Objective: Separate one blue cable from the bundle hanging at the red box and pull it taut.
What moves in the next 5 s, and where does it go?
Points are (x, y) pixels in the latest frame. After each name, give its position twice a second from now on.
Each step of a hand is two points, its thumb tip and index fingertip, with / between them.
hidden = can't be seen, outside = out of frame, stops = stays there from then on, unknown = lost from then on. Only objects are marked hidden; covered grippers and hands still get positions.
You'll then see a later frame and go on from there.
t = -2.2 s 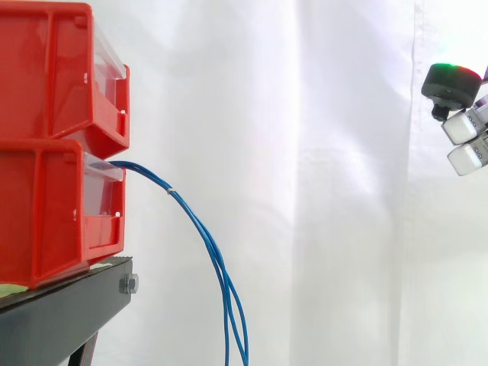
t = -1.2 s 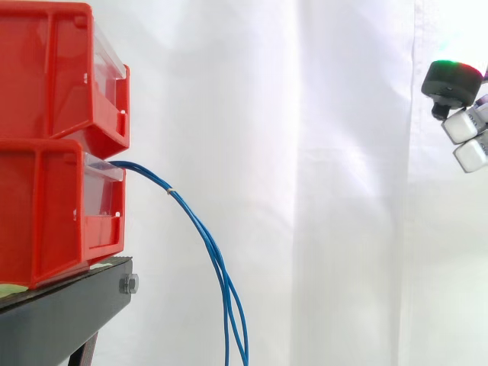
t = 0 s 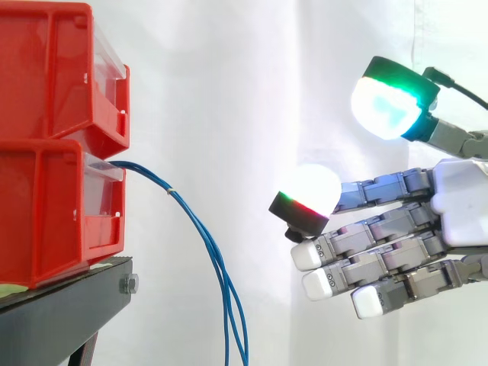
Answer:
blue cable with yellow tag: (211, 240) (211, 240) (210, 240) (208, 239) (209, 236) (221, 229) (233, 223) (244, 217) (250, 214) stops
plain blue cable: (209, 241) (209, 241) (208, 241) (206, 239) (208, 237) (220, 230) (232, 223) (243, 218) (248, 215) (251, 215) (253, 215)
plain blue cable: (207, 242) (207, 242) (205, 242) (203, 241) (205, 239) (218, 232) (230, 226) (241, 220) (247, 216) (251, 215) (253, 215)
five-fingered robot hand: (363, 114)/(302, 175) (321, 157)/(261, 218) (272, 192)/(210, 254) (241, 196)/(175, 259) (236, 180)/(169, 239) (229, 174)/(177, 222) (223, 168)/(185, 206) (217, 166)/(191, 192) (218, 174)/(193, 186) (226, 178)/(202, 189) (223, 168)/(211, 193)

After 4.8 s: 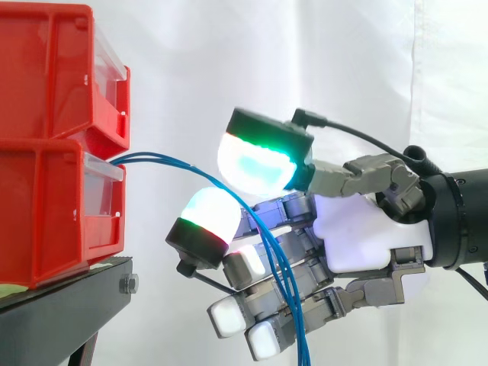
blue cable with yellow tag: (253, 214) (255, 214) (258, 213) (258, 213) (262, 211) (263, 211) (266, 207) (271, 202) (272, 201) stops
plain blue cable: (252, 215) (254, 214) (256, 214) (257, 213) (261, 212) (262, 211) (265, 208) (269, 203) stops
plain blue cable: (252, 215) (255, 215) (258, 213) (257, 213) (261, 212) (260, 213) (263, 212) (267, 209) (264, 211) (262, 212) (254, 216)
five-fingered robot hand: (233, 179)/(208, 192) (221, 169)/(214, 192) (228, 178)/(217, 191) (224, 158)/(216, 193) (227, 177)/(222, 189) (227, 169)/(225, 191) (229, 167)/(230, 188) (233, 171)/(235, 183) (241, 176)/(235, 184) (230, 160)/(235, 184) (230, 166)/(236, 182)

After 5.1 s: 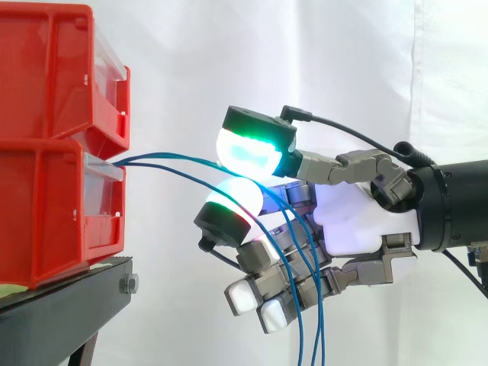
blue cable with yellow tag: (274, 198) (274, 199) (275, 199) (284, 190) (294, 178) (293, 177) (291, 179) (288, 183) (280, 189) (274, 193) (275, 193)
plain blue cable: (272, 201) (271, 201) (272, 201) (281, 191) (290, 180) (289, 180) (286, 182) (284, 184) (279, 189) (259, 203) (229, 224)
plain blue cable: (252, 217) (260, 215) (259, 215) (278, 198) (288, 187) (285, 189) (283, 192) (251, 212) (206, 239) (208, 238) (210, 238)
five-fingered robot hand: (230, 168)/(236, 181) (231, 169)/(238, 184) (233, 172)/(238, 184) (237, 156)/(239, 168) (234, 136)/(237, 148) (233, 134)/(235, 147) (229, 134)/(232, 150) (226, 137)/(230, 153) (230, 150)/(230, 160) (233, 156)/(229, 166) (226, 149)/(230, 166)

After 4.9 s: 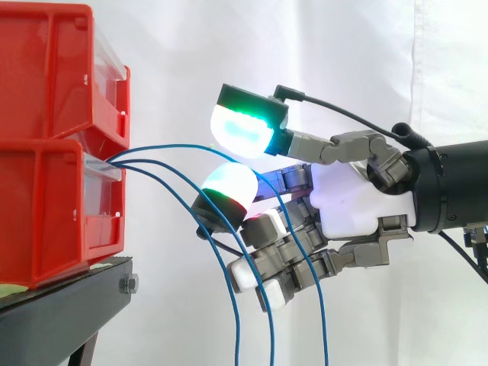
blue cable with yellow tag: (274, 192) (281, 194) (279, 193) (280, 193) (279, 196) (277, 197) (279, 197) (280, 196) (284, 194) (285, 191) (283, 200)
plain blue cable: (229, 224) (227, 224) (226, 225) (226, 226) (225, 226) (224, 226) (223, 226) (223, 226) (223, 226) (223, 226) (220, 228)
five-fingered robot hand: (226, 146)/(230, 165) (228, 158)/(230, 167) (224, 145)/(230, 167) (225, 159)/(231, 169) (228, 164)/(235, 176) (229, 166)/(238, 179) (231, 160)/(239, 178) (231, 158)/(239, 178) (232, 161)/(239, 175) (231, 157)/(239, 171) (235, 173)/(244, 186)

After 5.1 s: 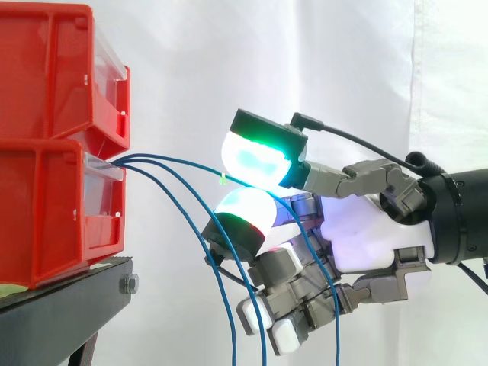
blue cable with yellow tag: (282, 203) (279, 211) (276, 216) (274, 217) (272, 219) (269, 221) stops
plain blue cable: (219, 228) (217, 229) (216, 230) (216, 230) (215, 231) (211, 232) stops
plain blue cable: (201, 240) (197, 243) (193, 244) (193, 244) (190, 245) (187, 246) stops
five-fingered robot hand: (236, 177)/(245, 191) (242, 191)/(247, 204) (245, 200)/(248, 213) (243, 201)/(245, 215) (242, 201)/(241, 216) (241, 204)/(237, 218) stops

